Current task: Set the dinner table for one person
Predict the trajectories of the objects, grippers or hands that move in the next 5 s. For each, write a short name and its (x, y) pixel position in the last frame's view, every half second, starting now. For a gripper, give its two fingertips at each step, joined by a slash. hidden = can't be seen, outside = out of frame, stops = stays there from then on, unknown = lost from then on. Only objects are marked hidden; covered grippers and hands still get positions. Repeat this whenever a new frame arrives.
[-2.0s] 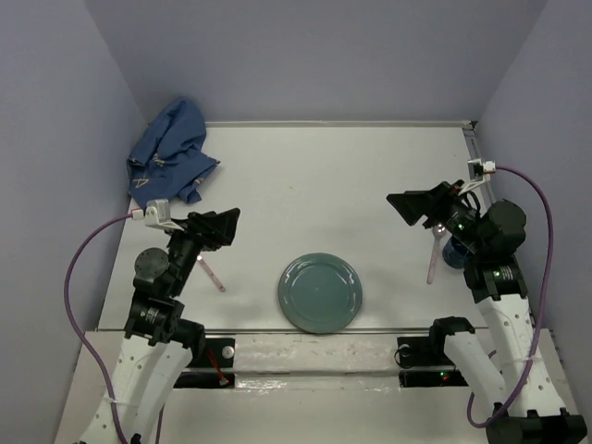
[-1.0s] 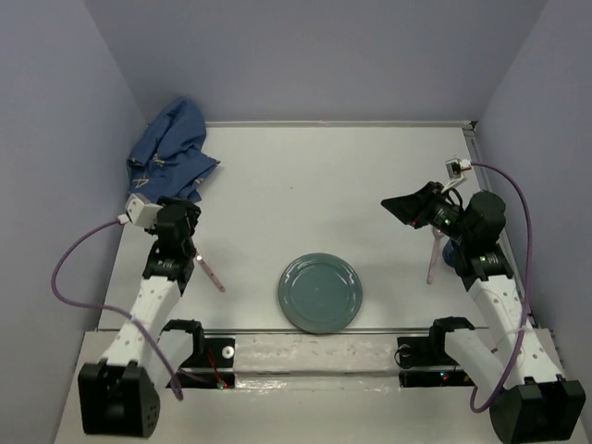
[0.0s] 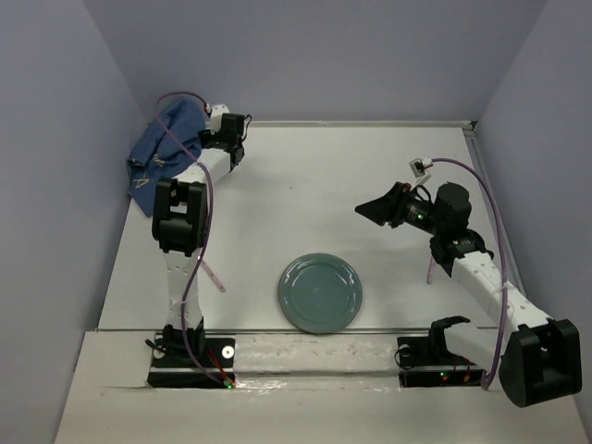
blue cloth placemat: (170, 157) (170, 157) (170, 157) (197, 158) (257, 190) (258, 128) (361, 146) (375, 185) stops
robot's left gripper: (208, 156)/(228, 151) (201, 165)/(219, 165) (209, 169)/(209, 169) (209, 107)/(209, 107) (193, 121)/(193, 121) (275, 68)/(275, 68) (321, 93)/(321, 93) (309, 162)/(328, 175) (255, 196)/(268, 191) (277, 212)/(287, 207) (287, 219)/(299, 215)
robot's right gripper: (355, 208)/(361, 207) (353, 209)/(359, 208) (352, 210)/(358, 209) (319, 219)/(328, 216) (302, 203)/(315, 199) (309, 183)/(323, 178) (350, 191)/(368, 188) (361, 221)/(367, 221) (349, 237)/(360, 235) (353, 245)/(362, 243) (365, 231)/(365, 231)

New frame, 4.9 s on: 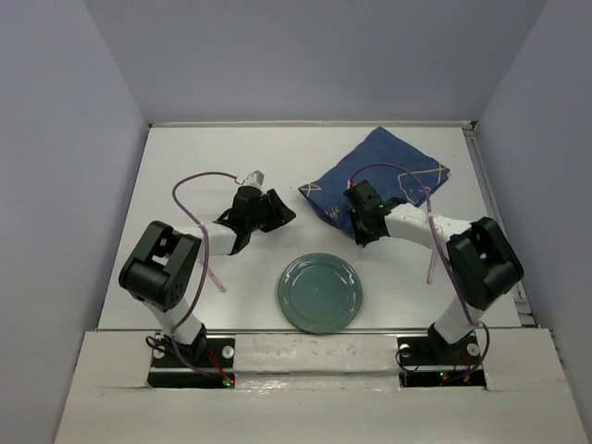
blue cloth placemat: (375, 185) (372, 189) (374, 190) (356, 156) (312, 118) (301, 149) (315, 172) (315, 175) (315, 175) (315, 175) (310, 180)
robot's left gripper: (285, 218)/(296, 214) (301, 221)/(314, 221) (312, 207)/(329, 209) (318, 173)/(318, 173) (261, 23)/(261, 23) (208, 206)/(237, 195) (223, 218)/(248, 206) (222, 205)/(236, 195) (229, 205)/(229, 205) (226, 205)/(235, 198) (226, 213)/(226, 213)
robot's right gripper: (363, 239)/(363, 239) (369, 178)/(369, 178) (371, 167)/(371, 167) (378, 157)/(378, 157) (394, 51)/(394, 51) (375, 207)/(375, 207) (389, 215)/(414, 219) (380, 199)/(392, 202) (379, 210)/(399, 219) (381, 214)/(396, 221) (389, 213)/(389, 213)

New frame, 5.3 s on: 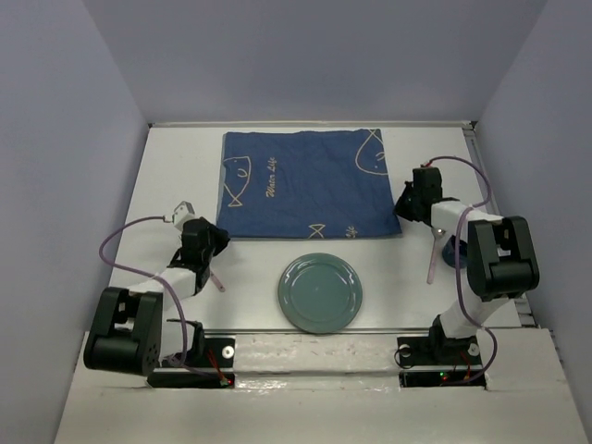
blue cloth placemat: (306, 185) (315, 199) stops
green plate: (320, 293) (320, 293) (320, 293) (318, 293) (315, 292) (314, 276) (317, 232) (323, 200) (324, 196) stops
robot's left gripper: (224, 231)/(224, 231) (228, 239)/(228, 239) (220, 241)/(231, 234) (226, 204)/(245, 201) (213, 199)/(244, 202) (231, 231)/(247, 226) (211, 249)/(226, 240) (217, 251)/(228, 243) (224, 241)/(224, 241) (227, 246)/(227, 246) (221, 250)/(230, 242)
robot's right gripper: (396, 210)/(396, 210) (405, 229)/(405, 229) (379, 218)/(393, 223) (351, 278)/(363, 282) (345, 286)/(346, 286) (346, 270)/(346, 270) (352, 229)/(352, 229) (358, 199)/(358, 199) (358, 198)/(358, 198) (356, 195)/(356, 195) (351, 193)/(351, 193)

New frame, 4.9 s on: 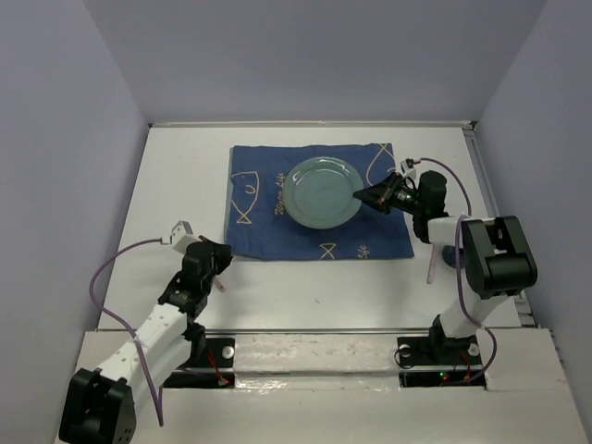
green plate: (323, 192) (318, 196) (313, 200) stops
dark blue mug: (464, 249) hidden hidden hidden (464, 249) (464, 249) (464, 249) (462, 201) (442, 148) (398, 145) (380, 152)
robot's left gripper: (227, 246)/(228, 246) (202, 212)/(226, 197) (191, 190)/(223, 183) (188, 195)/(221, 189) (191, 194)/(224, 191) (205, 196)/(237, 199) (211, 199)/(243, 204) (214, 200)/(246, 207) (216, 201)/(248, 207) stops
robot's right gripper: (353, 194)/(353, 194) (347, 192)/(347, 192) (340, 200)/(340, 200) (339, 197)/(346, 206) (382, 187)/(393, 191) (458, 224)/(469, 230) (454, 235)/(459, 237) (466, 229)/(466, 229) (440, 140)/(440, 140) (392, 137)/(392, 137) (372, 146)/(372, 146)

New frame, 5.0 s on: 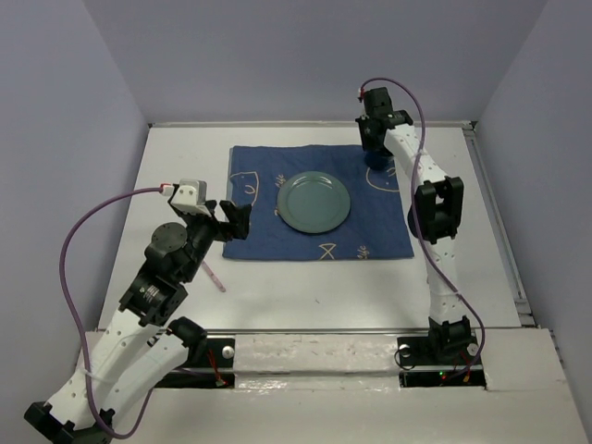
pink-handled spoon: hidden hidden (436, 248) (436, 248) (435, 247) (433, 244) (433, 243) (409, 226) (385, 209) (374, 202) (374, 203)
robot's left gripper: (217, 200)/(250, 204) (216, 200)/(249, 203) (212, 199)/(245, 202) (208, 200)/(241, 206) (207, 201)/(240, 207) (207, 201)/(240, 207) (207, 201)/(240, 206) (205, 200)/(238, 204) (208, 200)/(240, 200) (209, 201)/(241, 200) (208, 211)/(236, 204)
robot's right gripper: (372, 146)/(372, 146) (368, 149)/(380, 146) (401, 152)/(410, 153) (428, 254)/(438, 260) (427, 254)/(434, 258) (432, 241)/(438, 245) (432, 250)/(432, 250) (392, 208)/(392, 208) (376, 206)/(376, 206) (370, 208)/(378, 209) (361, 188)/(378, 188)

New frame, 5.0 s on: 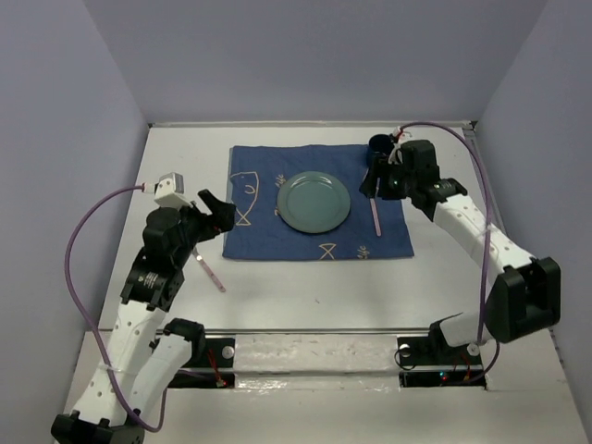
pink-handled fork: (203, 262) (203, 262) (203, 261) (204, 259) (215, 247) (236, 219) (258, 197) (259, 205) stops
robot's left gripper: (207, 214)/(233, 206) (196, 272)/(212, 254) (196, 281)/(213, 260) (203, 262)/(206, 258) (201, 257)/(201, 257) (234, 200)/(234, 200) (260, 193)/(260, 193) (262, 201)/(262, 201) (259, 201)/(259, 201) (250, 202)/(267, 203) (226, 157)/(260, 153)
robot's right gripper: (360, 189)/(377, 189) (352, 194)/(368, 193) (349, 196)/(363, 194) (349, 195)/(363, 193) (351, 193)/(366, 191) (352, 195)/(368, 194) (355, 192)/(372, 191) (352, 193)/(369, 192) (352, 193)/(369, 192) (351, 193)/(370, 192) (359, 189)/(383, 187)

